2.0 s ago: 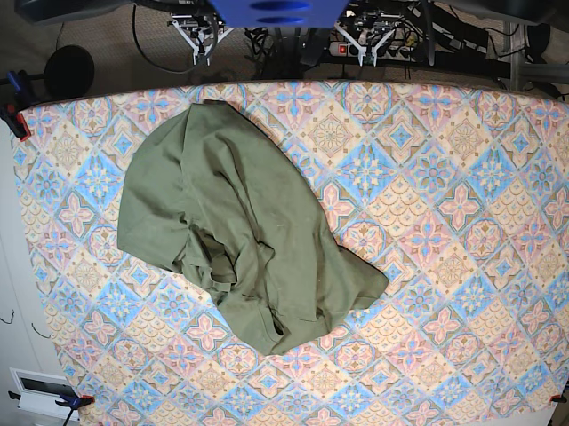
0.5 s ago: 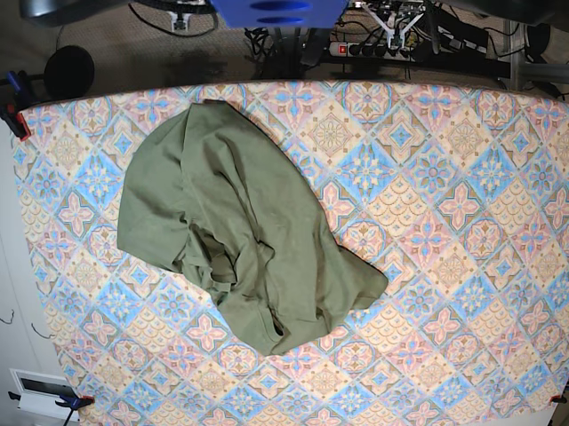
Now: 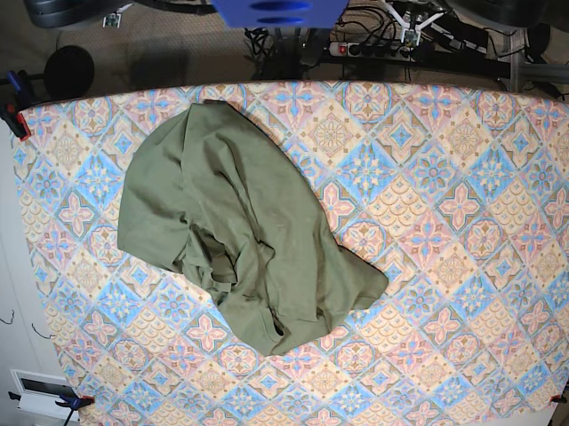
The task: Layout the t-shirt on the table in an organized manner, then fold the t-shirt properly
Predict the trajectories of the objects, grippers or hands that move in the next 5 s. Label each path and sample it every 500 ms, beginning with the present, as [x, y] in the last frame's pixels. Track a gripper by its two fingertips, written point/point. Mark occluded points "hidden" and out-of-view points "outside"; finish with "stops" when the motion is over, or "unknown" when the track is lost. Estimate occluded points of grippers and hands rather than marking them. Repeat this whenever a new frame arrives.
olive green t-shirt: [244, 226] [244, 226] [244, 226] [244, 226] [244, 226] [244, 226] [244, 226] [227, 240] [163, 237] stops
robot's left gripper: [406, 15]/[406, 14] [402, 59]/[401, 59] [377, 97]/[376, 97] [362, 123]/[361, 122] [363, 119]/[362, 118] [362, 115]/[361, 115] [362, 112]/[361, 112] [362, 116]/[361, 116] [363, 134]/[362, 134] [363, 131]/[362, 131] [363, 127]/[362, 127]
robot's right gripper: outside [77, 40]/[76, 40] [95, 100]/[94, 100] [162, 169]/[160, 169] [186, 243]/[168, 244] [217, 239]/[186, 248] [199, 270]/[197, 271] [103, 295]/[102, 295] [39, 270]/[37, 269] [114, 253]/[85, 258] [147, 263]/[121, 272]

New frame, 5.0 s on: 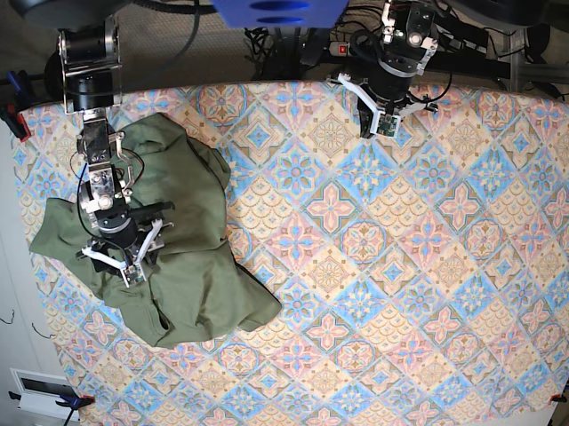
olive green t-shirt: [158, 238] [158, 238] [163, 237] [190, 227] [231, 207] stops
robot's left gripper: [363, 127]/[362, 127] [363, 128]/[362, 127] [363, 128]/[362, 128] [388, 134]/[387, 133] [407, 136]/[406, 136] stops
robot's right gripper: [147, 263]/[121, 272] [146, 250]/[137, 253] [158, 303]/[156, 304] [223, 248]/[221, 250] [319, 194]/[317, 196] [299, 177]/[285, 195] [293, 183]/[281, 199] [294, 171]/[282, 189] [291, 209]/[281, 227] [272, 203]/[265, 221] [262, 194]/[257, 208]

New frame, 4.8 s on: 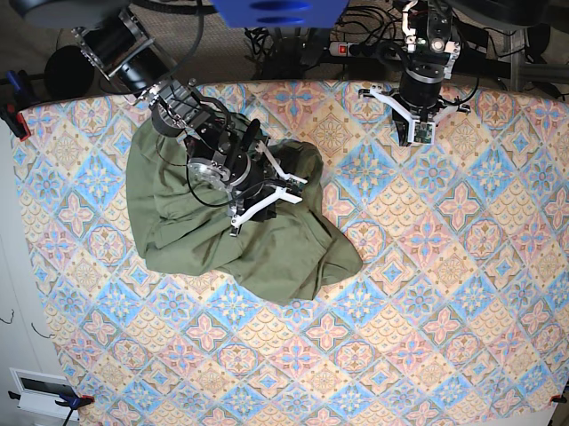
olive green t-shirt: [234, 204] [234, 204] [209, 225] [184, 246] [164, 270] [212, 302] [208, 318] [166, 305] [141, 284] stops
robot's left gripper: [405, 136]/[404, 135] [405, 135]/[404, 135] [406, 136]/[405, 136] [405, 148]/[404, 147] [376, 156]/[375, 156] [378, 159]/[377, 159] [377, 159]/[376, 159] [339, 175]/[338, 175] [270, 217]/[251, 208] [268, 244]/[249, 235] [227, 256]/[215, 239]
robot's right gripper: [267, 197]/[261, 215] [264, 209]/[264, 210] [244, 257]/[243, 258] [144, 358]/[142, 359] outside outside outside [12, 419]/[10, 418] [13, 364]/[11, 364] [10, 344]/[8, 344] [22, 344]/[20, 343]

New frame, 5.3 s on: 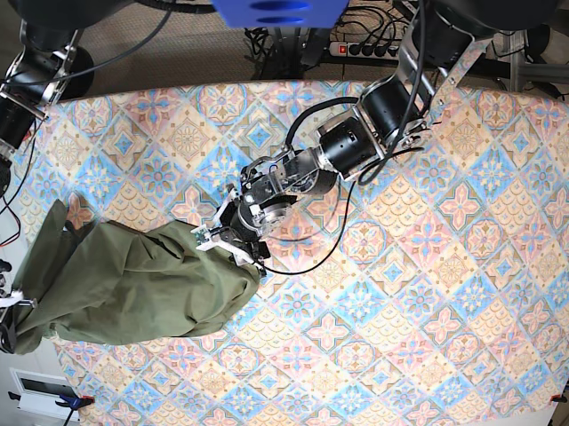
olive green t-shirt: [140, 283] [170, 278] [200, 272] [229, 270] [240, 264] [246, 258] [251, 256] stops
robot's left gripper: [231, 254]/[224, 235] [227, 248]/[227, 247] [309, 288]/[309, 287] [457, 306]/[456, 305] [497, 307]/[495, 306] [491, 288]/[466, 282] [426, 195]/[409, 179] [407, 205]/[392, 189] [402, 211]/[387, 195] stops
robot's right gripper: [15, 340]/[14, 340] [16, 340]/[14, 340] [33, 311]/[31, 311] [45, 306]/[43, 306] [50, 305]/[49, 305] [66, 313]/[65, 312] [63, 315]/[62, 314] [63, 317]/[61, 317] [79, 300]/[61, 302] [86, 245]/[69, 245] [100, 220]/[85, 219]

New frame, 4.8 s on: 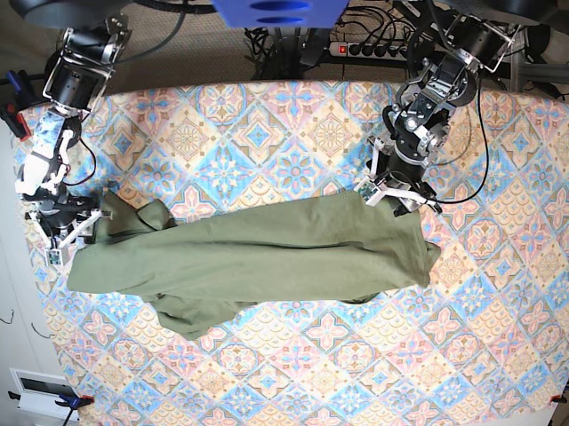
olive green t-shirt: [252, 256] [252, 256] [252, 256] [252, 256] [252, 256] [252, 256] [262, 253] [273, 250] stops
robot's left gripper: [406, 211]/[391, 195] [406, 211]/[391, 195] [406, 211]/[391, 195] [406, 211]/[391, 195] [418, 220]/[402, 205] [420, 210]/[406, 194] [412, 233]/[412, 233] [481, 242]/[479, 241] [467, 256]/[432, 238] [478, 215]/[441, 190] [441, 237]/[408, 211]
robot's right gripper: [92, 229]/[75, 228] [99, 210]/[82, 206] [112, 220]/[95, 215] [116, 214]/[101, 208] [113, 224]/[112, 224] [113, 228]/[112, 228] [109, 236]/[108, 235] [113, 230]/[112, 230] [118, 230]/[117, 230] stops

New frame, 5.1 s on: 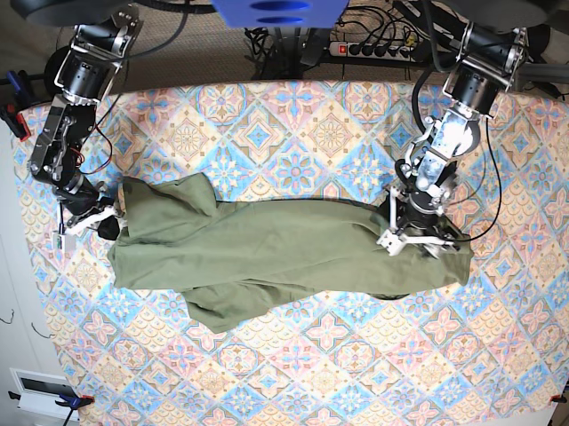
olive green t-shirt: [275, 249] [285, 245] [296, 241] [307, 236] [307, 236] [307, 236] [308, 237] [313, 235] [323, 228] [350, 207] [350, 207]
robot's left gripper: [432, 242]/[403, 217] [423, 242]/[421, 240] [461, 268]/[459, 267] [447, 282]/[424, 267] [482, 220]/[459, 203] [444, 223]/[422, 205] [416, 244]/[397, 224] [420, 254]/[419, 253] [452, 219]/[451, 218] [463, 143]/[462, 142] [455, 140]/[454, 139]
robot's right gripper: [120, 228]/[120, 228] [119, 228]/[118, 228] [120, 228]/[120, 228] [148, 225]/[147, 225] [151, 222]/[150, 221] [154, 222]/[153, 222] [153, 222]/[153, 222] [153, 223]/[152, 223] [154, 223]/[153, 223] [169, 177]/[153, 179] [209, 183]/[191, 191]

